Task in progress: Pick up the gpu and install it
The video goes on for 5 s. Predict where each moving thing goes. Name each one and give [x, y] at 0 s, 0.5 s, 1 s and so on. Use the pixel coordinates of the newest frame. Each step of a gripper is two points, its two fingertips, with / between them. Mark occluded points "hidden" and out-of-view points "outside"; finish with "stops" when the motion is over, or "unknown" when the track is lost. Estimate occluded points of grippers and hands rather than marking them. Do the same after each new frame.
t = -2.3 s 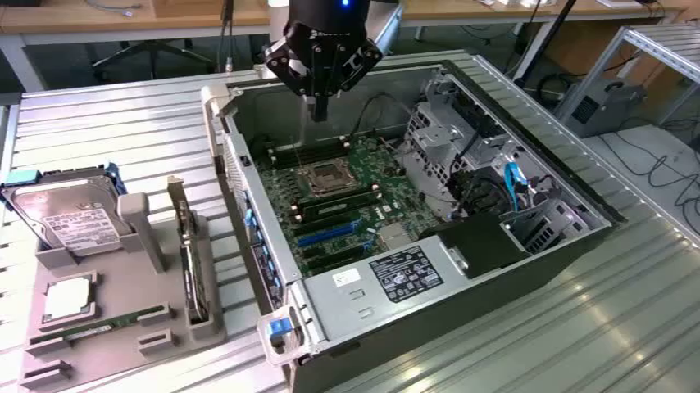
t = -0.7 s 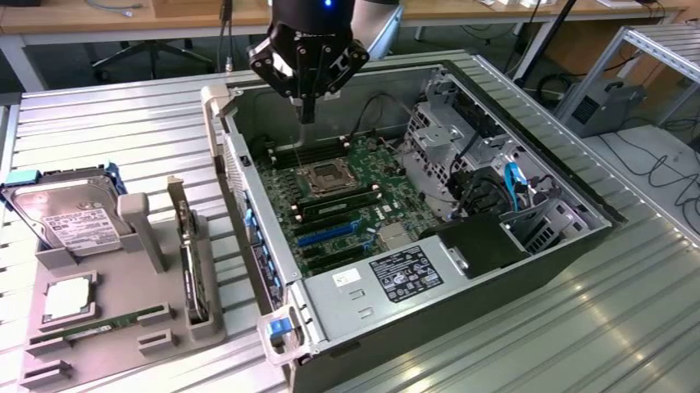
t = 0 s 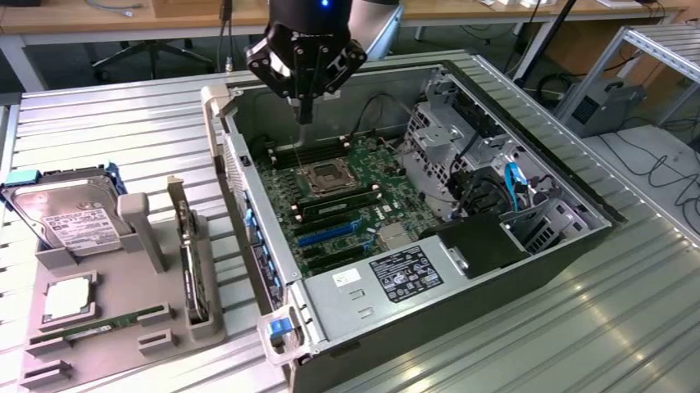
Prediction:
black robot gripper: [303, 123]/[310, 123] [301, 123]/[308, 123] [300, 124]/[306, 124] [297, 124]/[304, 124] [296, 124]/[302, 124] [294, 124]/[301, 124] [292, 124]/[299, 124] stops

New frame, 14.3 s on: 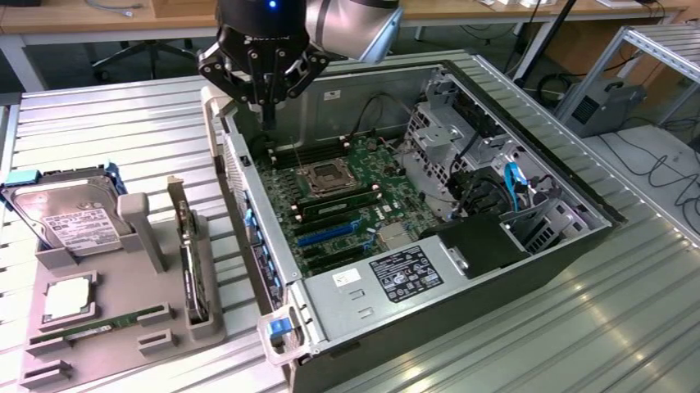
black robot gripper: [266, 129]/[272, 129] [264, 130]/[270, 130] [262, 130]/[268, 130] [259, 131]/[266, 131] [258, 131]/[264, 131] [257, 131]/[264, 131] [255, 131]/[262, 131] stops

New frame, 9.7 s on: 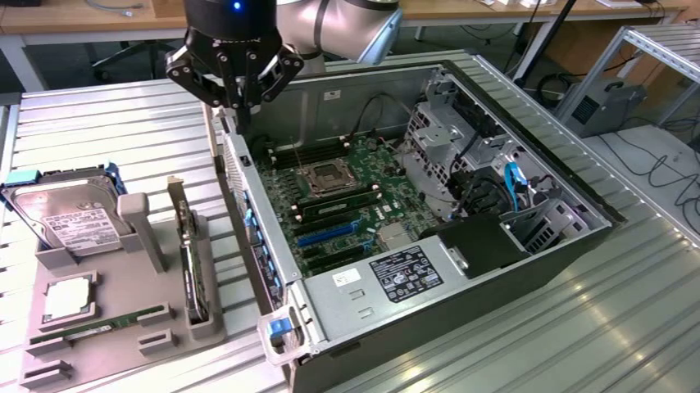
black robot gripper: [241, 134]/[247, 134] [240, 134]/[246, 134] [239, 134]/[246, 134] [237, 134]/[244, 134] [236, 135]/[243, 134] [235, 135]/[241, 135] [233, 135]/[240, 135] [231, 136]/[238, 135] stops

